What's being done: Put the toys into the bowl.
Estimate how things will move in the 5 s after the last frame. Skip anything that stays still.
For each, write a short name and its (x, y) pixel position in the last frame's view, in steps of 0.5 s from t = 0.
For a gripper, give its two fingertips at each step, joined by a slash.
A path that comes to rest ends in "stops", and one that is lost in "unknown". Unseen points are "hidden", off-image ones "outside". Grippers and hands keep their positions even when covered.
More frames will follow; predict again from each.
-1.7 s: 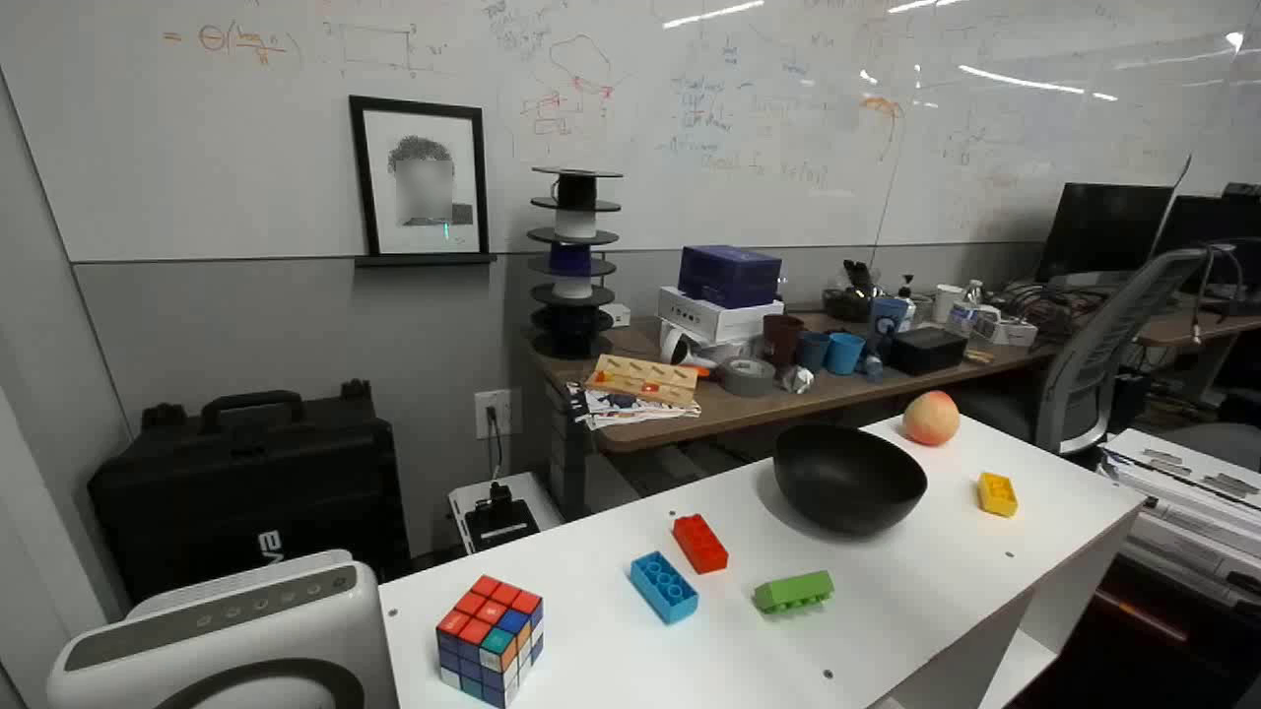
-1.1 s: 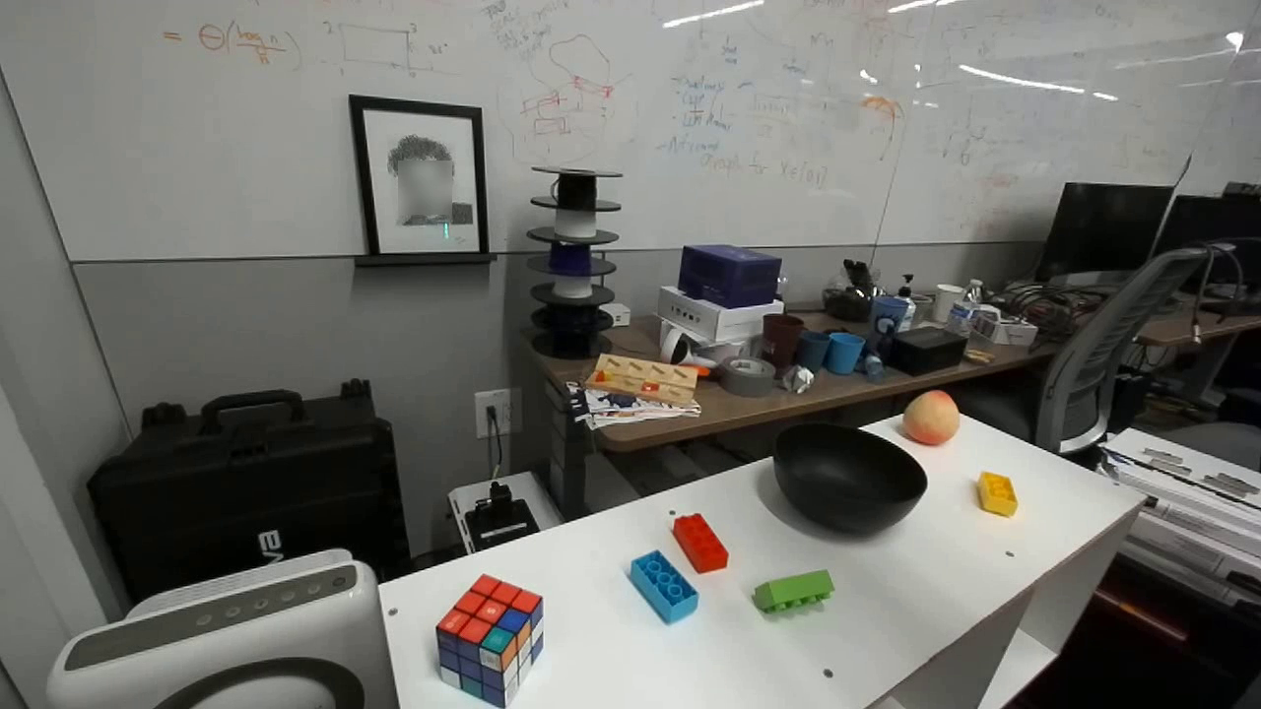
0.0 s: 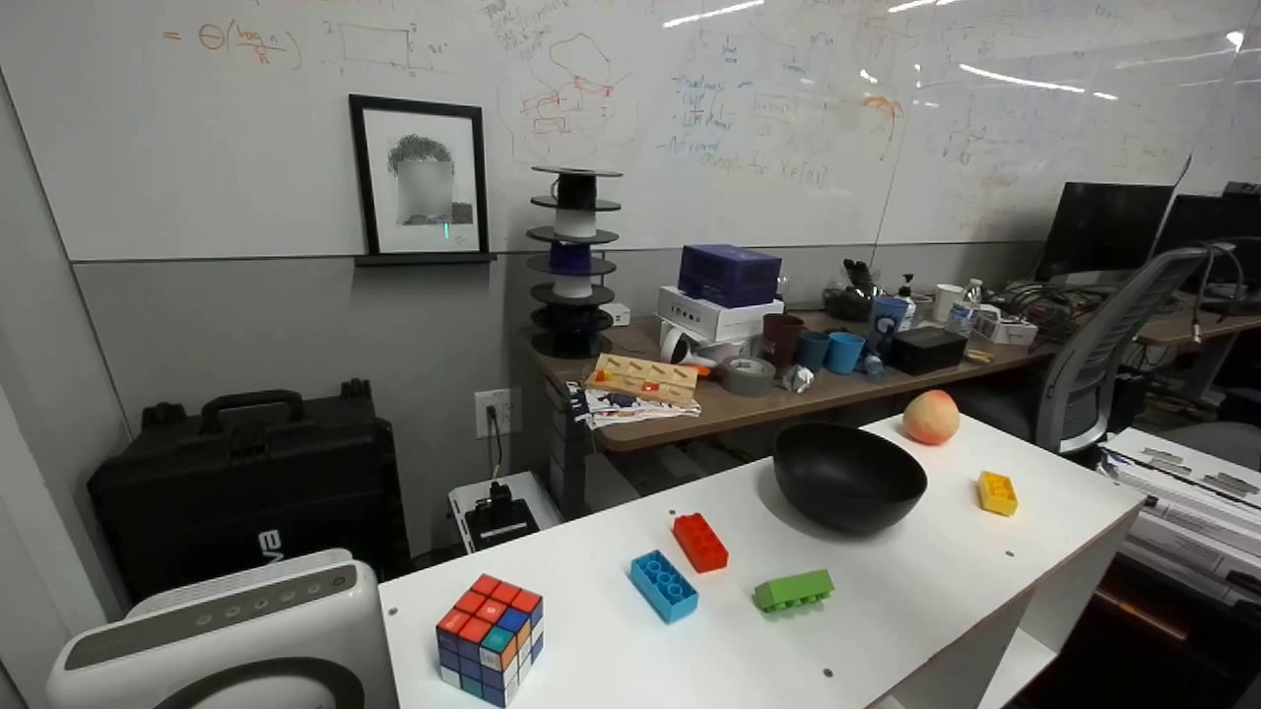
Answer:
gripper: outside outside (1205, 420)/(1158, 450) (978, 488)/(905, 523) (929, 486)/(854, 519) (930, 487)/(854, 520) (834, 474)/(763, 507) (715, 527)/(645, 560) (693, 572)/(622, 611) (695, 603)/(657, 628) (696, 604)/(670, 623)

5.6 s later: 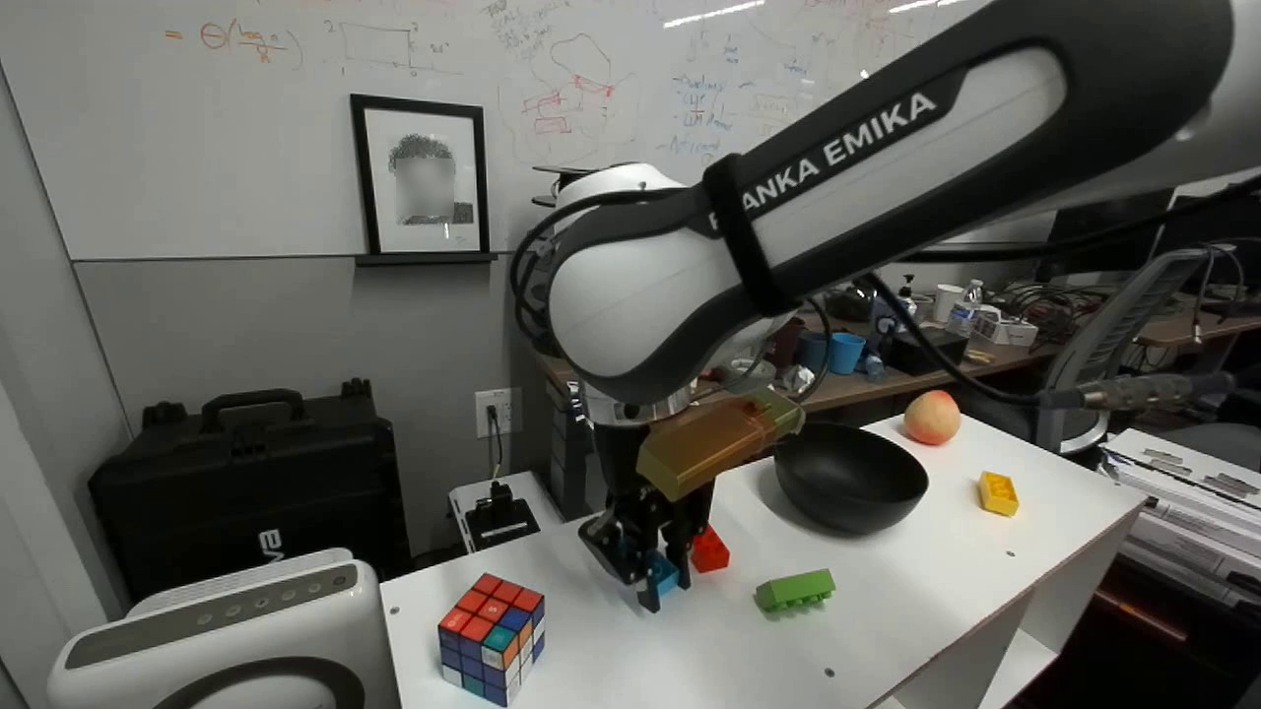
blue toy brick: (652, 567) (716, 502) (814, 459) (852, 457) (852, 460) (824, 479) stops
gripper: (680, 585)/(654, 605) (736, 483)/(709, 494) (830, 477)/(801, 483) (872, 479)/(841, 482) (891, 461)/(849, 461) (856, 435)/(780, 437) (760, 468)/(678, 485) (768, 499)/(693, 523) (758, 528)/(689, 551) (738, 534)/(674, 557) (710, 554)/(677, 569)

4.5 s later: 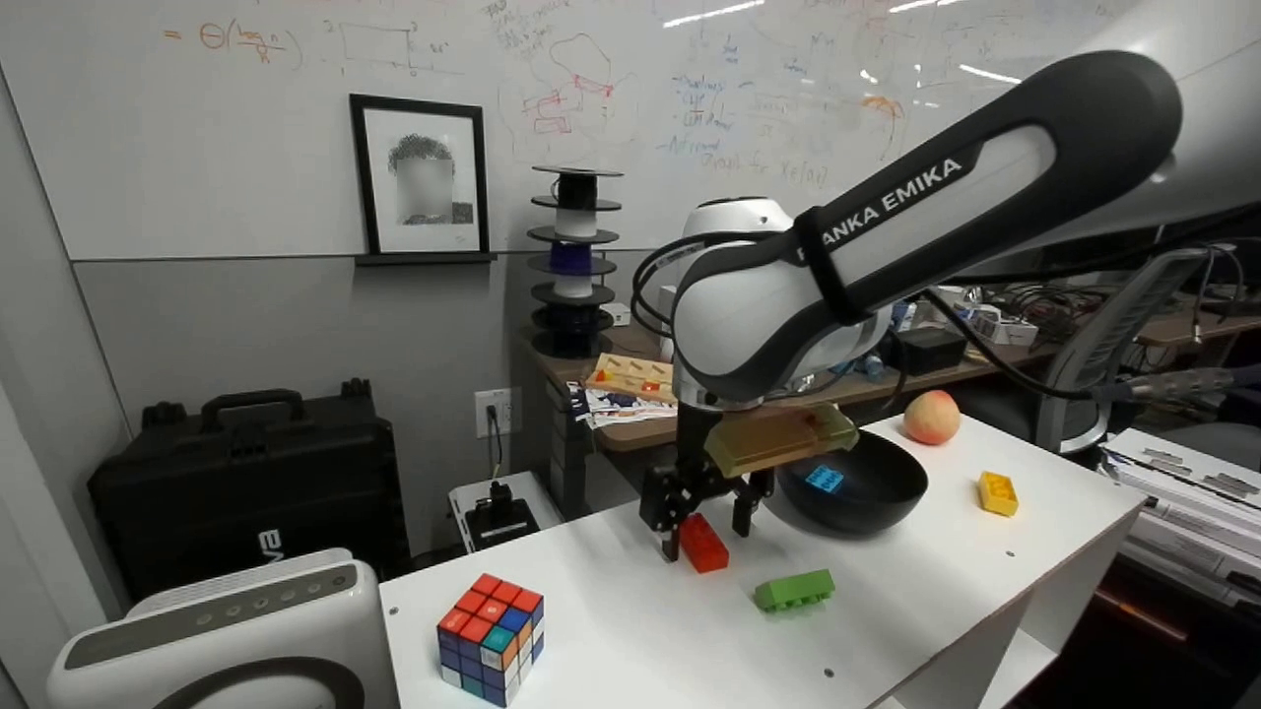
red toy brick: (699, 544) (691, 545) (691, 532) (755, 456) (852, 478) (859, 486) (863, 490) (863, 490) hidden hidden hidden
gripper: (739, 533)/(674, 557) (712, 551)/(676, 567) (697, 534)/(671, 544) (768, 460)/(741, 461) (866, 486)/(838, 484) (888, 461)/(830, 456) (855, 409)/(775, 414) (786, 533)/(693, 514) (749, 615)/(654, 568) (783, 662)/(685, 604) (854, 653)/(765, 580)

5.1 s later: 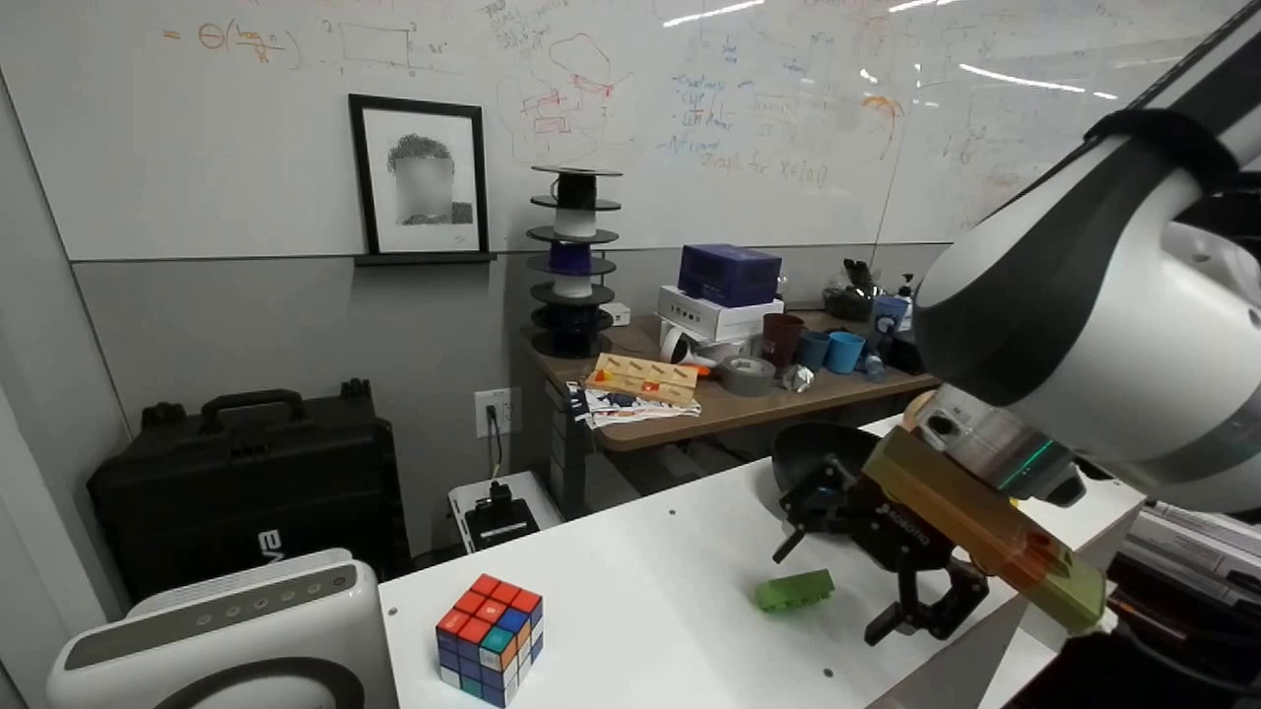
red toy brick: hidden (863, 490) hidden hidden hidden hidden hidden (863, 490) (863, 490) (837, 485) (835, 484)
green toy brick: (794, 591) (794, 591) (785, 592) (772, 593) (759, 595) (755, 605) (785, 549) (862, 472) (920, 432) (869, 488) (865, 492)
gripper: (865, 637)/(779, 564) (878, 628)/(795, 557) (874, 616)/(787, 567) (803, 595)/(720, 563) (773, 598)/(733, 586) (761, 607)/(732, 600) (778, 553)/(748, 546) (860, 479)/(833, 465) (924, 441)/(899, 424) (927, 445)/(869, 404) (931, 532)/(835, 495)

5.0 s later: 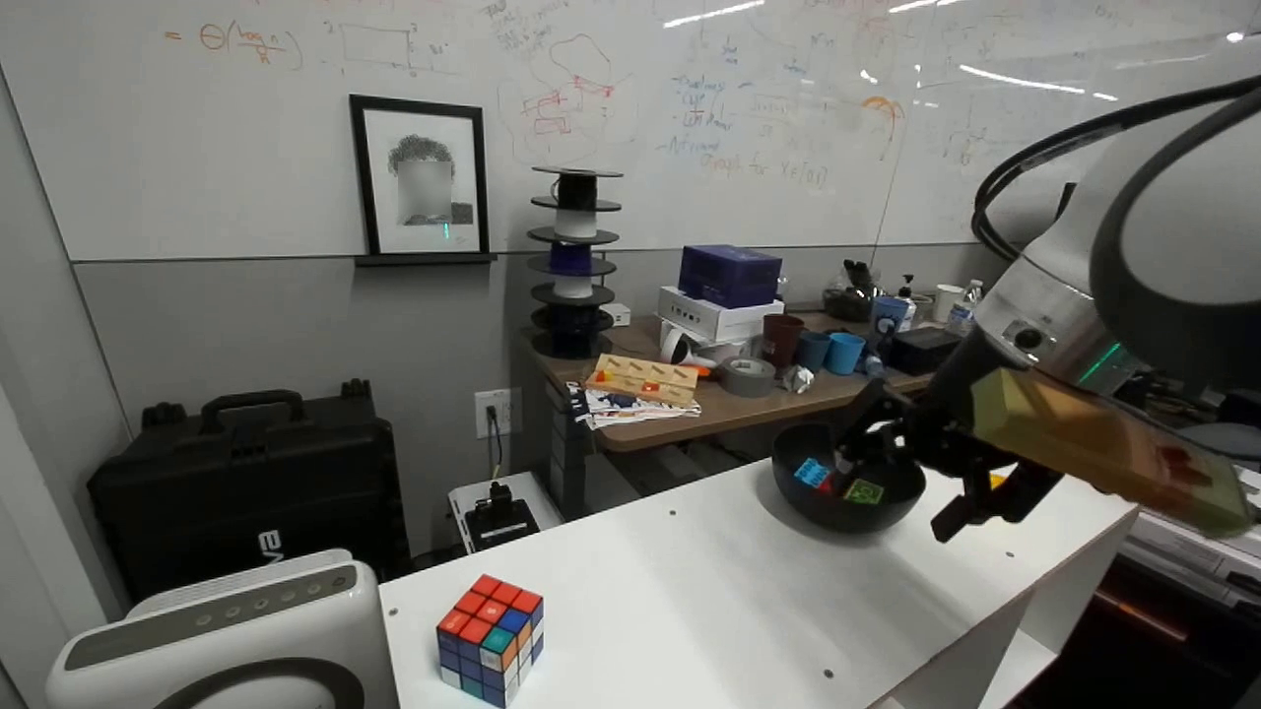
gripper: (931, 532)/(835, 495) (942, 578)/(836, 548) (952, 543)/(849, 506) (1062, 431)/(972, 374) (1147, 444)/(1060, 393) (1085, 453)/(1007, 414) (1029, 453)/(952, 428) (1032, 473)/(951, 460) (1054, 481)/(972, 473) (1046, 511)/(965, 497) (1024, 518)/(966, 507)

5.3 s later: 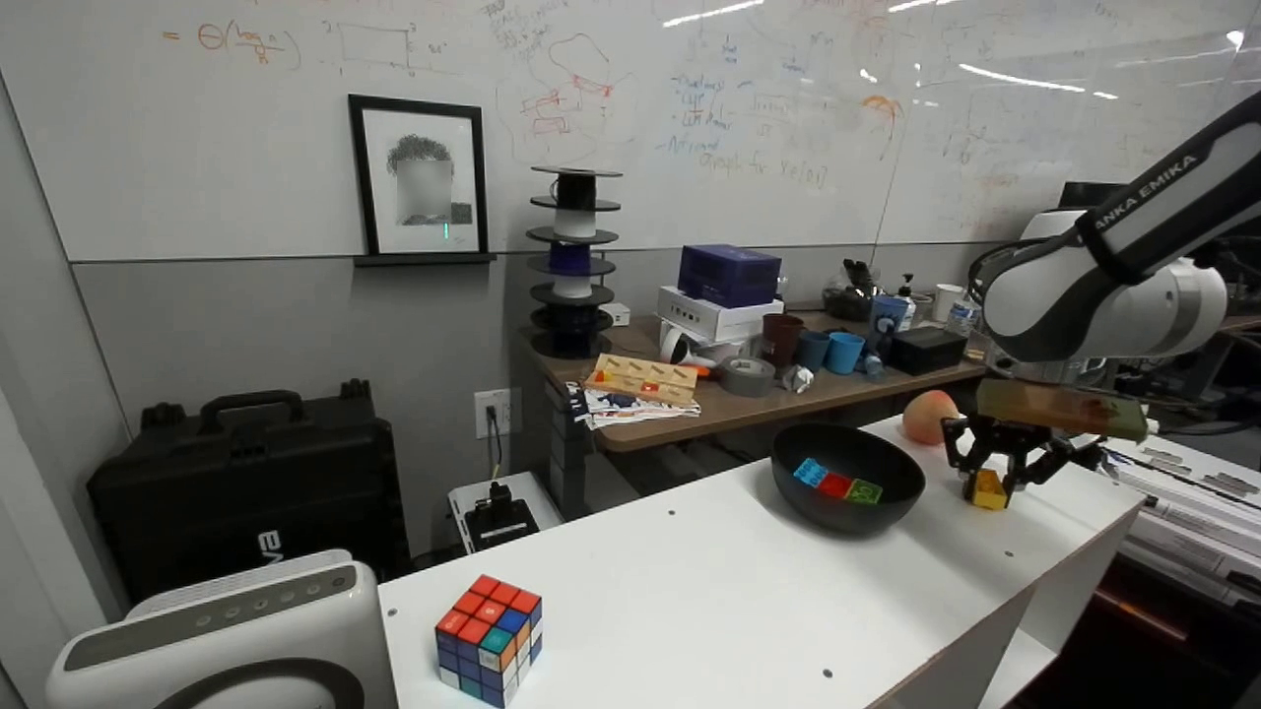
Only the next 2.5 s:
yellow toy brick: (989, 488) (1000, 461) (969, 392) (904, 385) (856, 426) (854, 456)
gripper: (1002, 505)/(970, 499) (1011, 479)/(979, 473) (974, 390)/(943, 380) (905, 405)/(875, 394) (892, 404)/(836, 384) (875, 402)/(789, 377)

